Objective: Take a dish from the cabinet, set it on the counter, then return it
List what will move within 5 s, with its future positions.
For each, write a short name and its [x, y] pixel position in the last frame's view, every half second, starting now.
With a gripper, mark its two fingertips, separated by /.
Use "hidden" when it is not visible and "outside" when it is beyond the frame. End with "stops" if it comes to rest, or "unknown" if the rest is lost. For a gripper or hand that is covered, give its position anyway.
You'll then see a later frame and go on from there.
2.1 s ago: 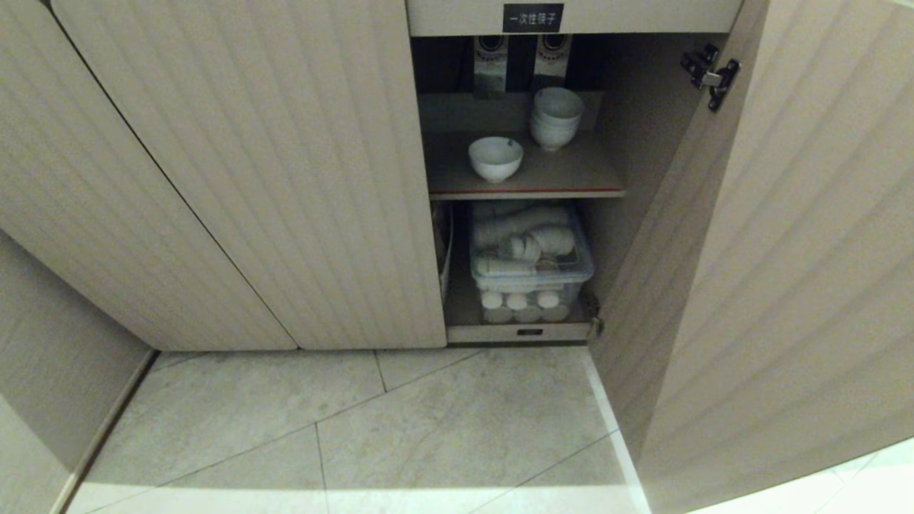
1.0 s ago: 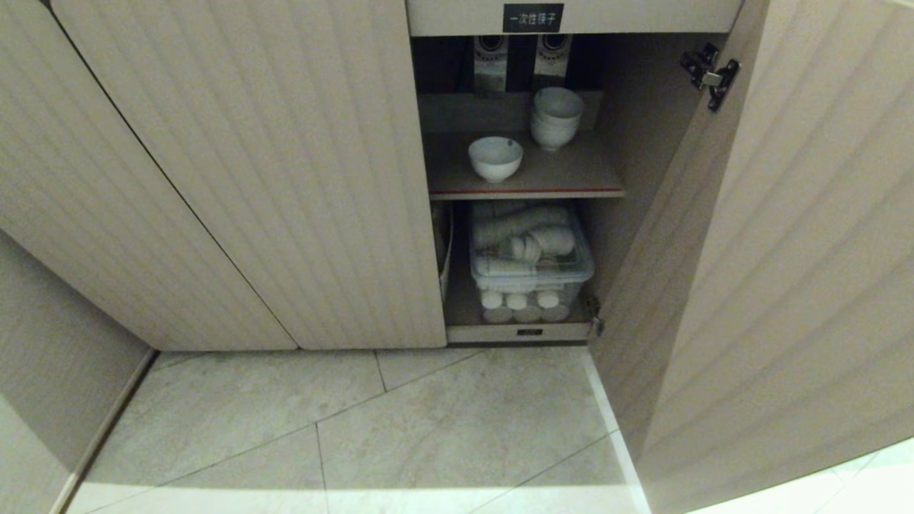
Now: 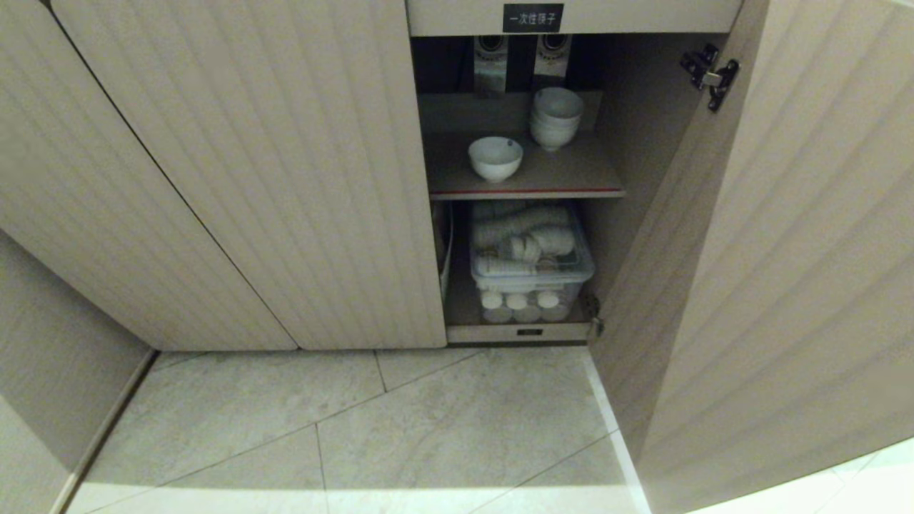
white bowl: [496, 158] [496, 158] [496, 158] [496, 158] [496, 158] [493, 158] [508, 159] [540, 159] [571, 160] stops

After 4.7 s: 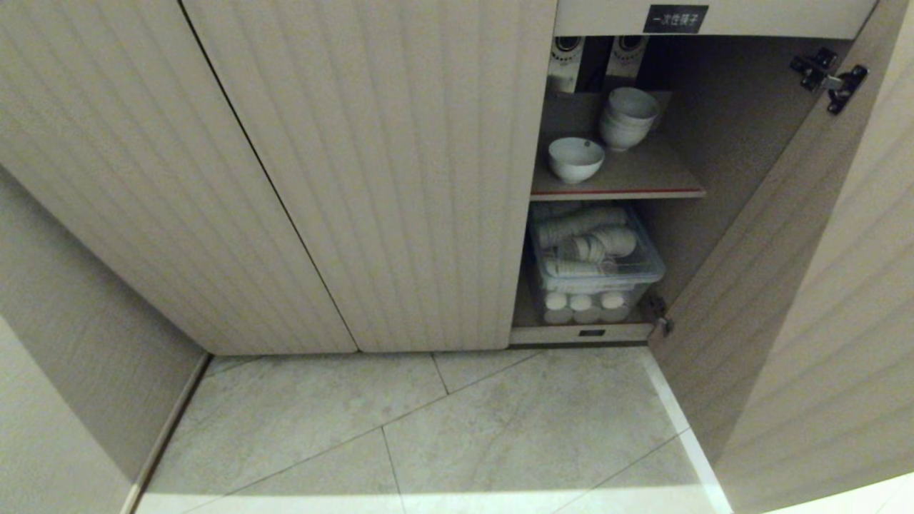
white bowl: [576, 160] [576, 161] [584, 176] [598, 207] [615, 242] [623, 256] stops

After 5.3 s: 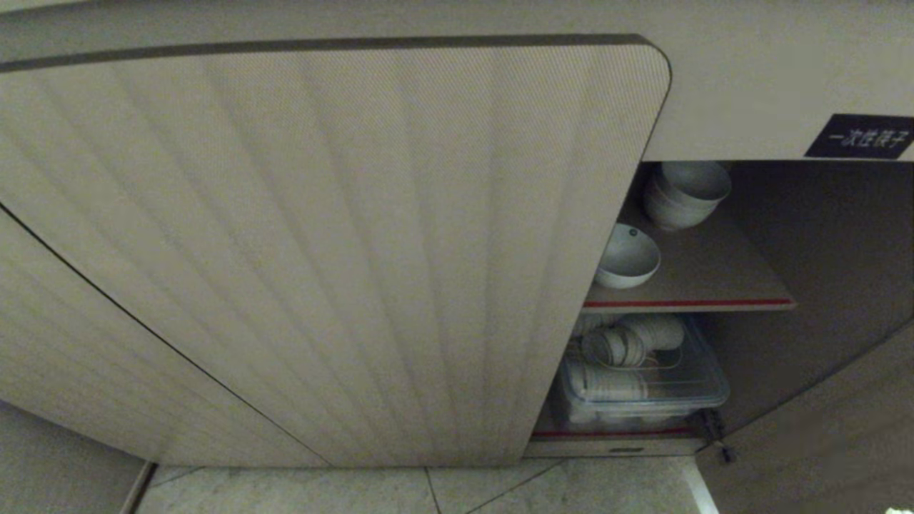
robot's right gripper: outside/[880, 513] [799, 492]/[801, 491] [738, 438]/[740, 438] [713, 405]/[716, 405] [695, 354]/[696, 355] [677, 332]/[679, 333] [672, 318]/[674, 319] [679, 305]/[681, 306] [680, 293]/[682, 294] [678, 286]/[680, 286] [675, 283]/[677, 284]

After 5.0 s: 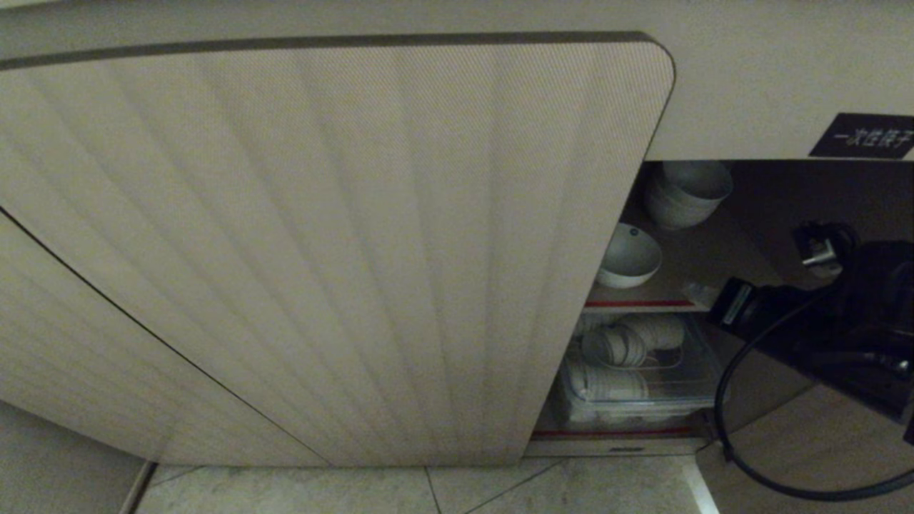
robot's right gripper: [675, 283]/[677, 284] [671, 279]/[673, 280] [657, 271]/[679, 282] [647, 267]/[685, 287] [640, 263]/[684, 287] [633, 270]/[680, 295] [626, 265]/[674, 290] [620, 253]/[666, 281] [613, 253]/[659, 280] stops

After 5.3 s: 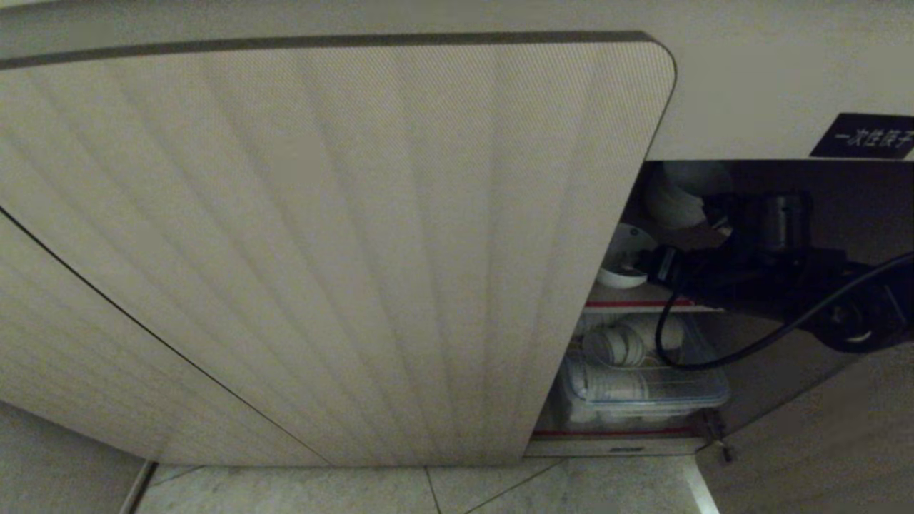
white bowl: [623, 256] [623, 256] [623, 256] [623, 256] [623, 256] [623, 256] [623, 256] [622, 255] [620, 253] [617, 249] [610, 242]
robot's right gripper: [609, 254]/[659, 276] [605, 248]/[655, 270] [604, 247]/[654, 264] [606, 243]/[657, 260] [604, 240]/[654, 257] [602, 240]/[653, 256] [600, 238]/[650, 254] [598, 236]/[648, 253] [597, 236]/[647, 253] [610, 241]/[634, 249] [622, 244]/[625, 245]

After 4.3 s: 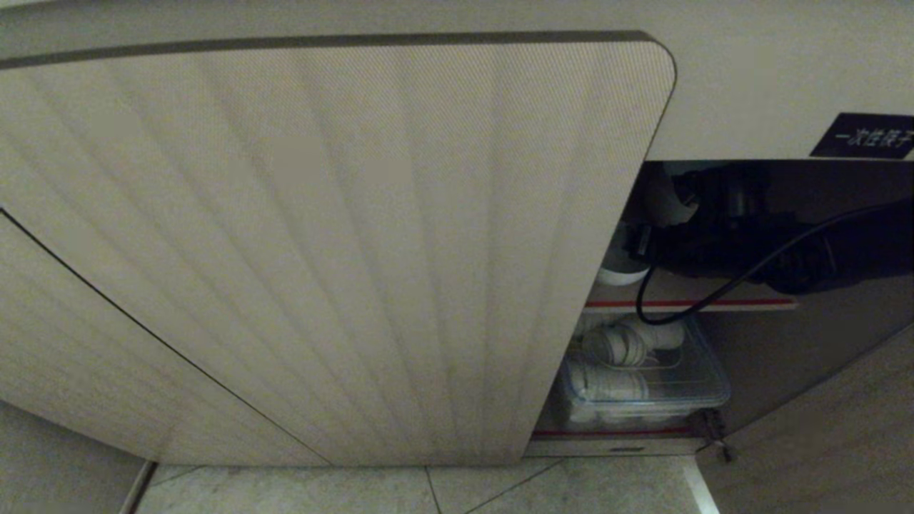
white bowl: [620, 253] [613, 245] [607, 239] [611, 242] [618, 243] [626, 241] [638, 256] [648, 281] [669, 326] [689, 371] [712, 419]
robot's right gripper: [603, 239]/[640, 251] [621, 243]/[625, 244] [622, 244]/[626, 245] [625, 249]/[629, 250] [632, 248]/[636, 249] [641, 248]/[645, 249] [653, 262]/[657, 264] [664, 288]/[668, 289] [679, 309]/[683, 311] [703, 359]/[707, 361] [726, 419]/[731, 420]

